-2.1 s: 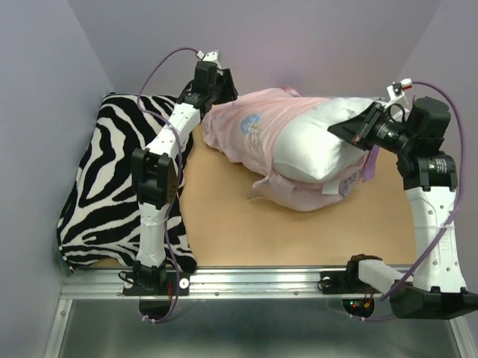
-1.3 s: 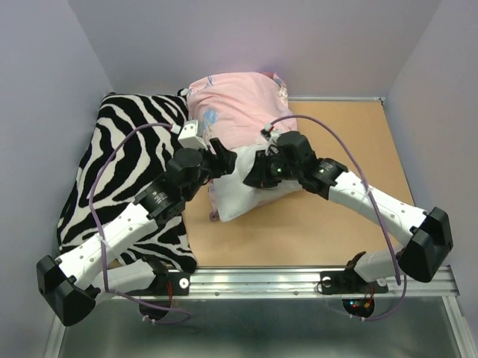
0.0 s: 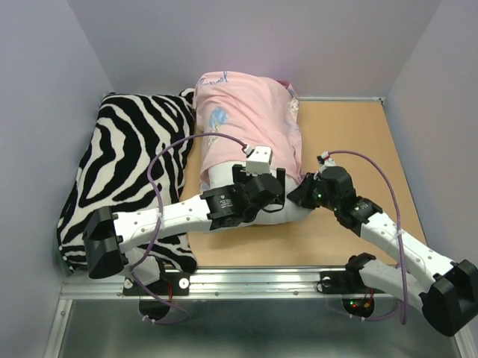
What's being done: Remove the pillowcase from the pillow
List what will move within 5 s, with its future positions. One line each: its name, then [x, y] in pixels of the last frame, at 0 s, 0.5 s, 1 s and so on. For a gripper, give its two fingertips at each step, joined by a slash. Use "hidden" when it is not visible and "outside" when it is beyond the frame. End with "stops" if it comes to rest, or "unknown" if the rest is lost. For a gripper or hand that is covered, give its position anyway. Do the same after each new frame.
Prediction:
white pillow: [250, 151] [243, 155] [244, 157] [241, 162] [240, 163] [240, 166] [240, 171] [247, 177] [248, 176] [244, 175] [269, 189]
pink and purple pillowcase: [249, 127] [252, 128] [256, 134] [258, 144] [258, 147] [259, 151] [264, 153] [283, 153] [299, 150] [303, 147] [311, 155]
robot's left gripper: [253, 183]/[280, 186] [236, 191]/[263, 193] [249, 195]/[249, 195] [238, 198]/[238, 198] [234, 201]/[234, 201] [230, 201]/[230, 201] [225, 200]/[225, 200] [216, 198]/[216, 198] [196, 178]/[196, 178] [188, 169]/[188, 169] [242, 226]/[242, 226]
robot's right gripper: [285, 197]/[286, 197] [255, 210]/[255, 210] [252, 216]/[263, 213] [272, 166]/[293, 171] [280, 172]/[296, 183] [277, 165]/[287, 175] [296, 157]/[296, 157] [347, 130]/[347, 130] [374, 111]/[374, 111] [372, 106]/[372, 106] [353, 128]/[361, 140]

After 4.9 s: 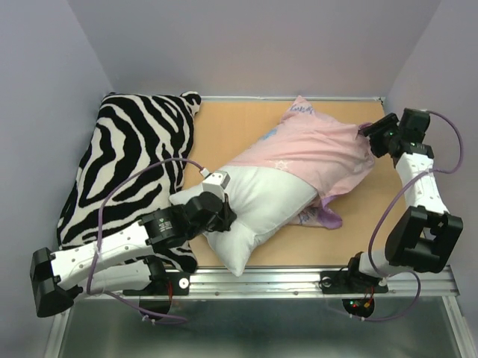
white pillow: [269, 187] [269, 195] [269, 195] [270, 203] [271, 206] [272, 207] [272, 207] [271, 205] [265, 195] [239, 190] [177, 203]
pink and purple pillowcase: [312, 157] [305, 151] [310, 154] [308, 155] [306, 157] [305, 160] [306, 163] [312, 164] [330, 170] [330, 174] [321, 158]
robot's left gripper: [235, 215]/[235, 215] [247, 226]/[255, 230] [242, 197]/[257, 200] [263, 217]/[263, 217] [267, 221]/[267, 221] [267, 226]/[267, 226] [267, 226]/[267, 226] [267, 225]/[267, 225] [245, 216]/[245, 216] [205, 194]/[205, 194] [145, 180]/[145, 180]
robot's right gripper: [358, 130]/[364, 142] [328, 114]/[344, 123] [279, 116]/[297, 117] [253, 143]/[272, 137] [277, 132]/[277, 132] [295, 103]/[307, 103] [275, 139]/[293, 134] [282, 139]/[282, 139] [339, 104]/[339, 104] [354, 106]/[354, 106] [385, 99]/[385, 99]

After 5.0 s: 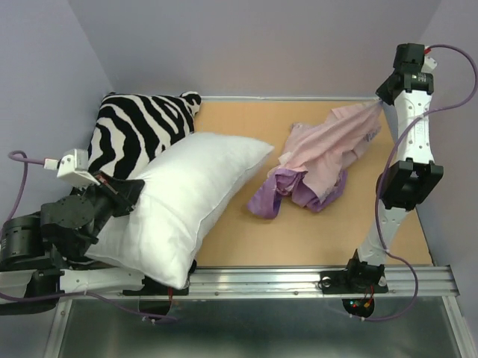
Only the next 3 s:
white pillow: [177, 203] [203, 197] [250, 185] [270, 175] stops
pink and purple pillowcase: [321, 158] [344, 148] [349, 153] [347, 158] stops
robot's left gripper: [145, 180]/[145, 180] [211, 176]/[211, 176] [274, 197]/[274, 197] [282, 186]/[282, 186] [270, 175]/[285, 178] [231, 166]/[251, 170] [215, 172]/[236, 175]
robot's right gripper: [385, 99]/[385, 99] [386, 90]/[386, 90] [385, 92]/[385, 92] [334, 138]/[334, 139] [329, 130]/[352, 142] [326, 142]/[348, 153] [328, 147]/[350, 158]

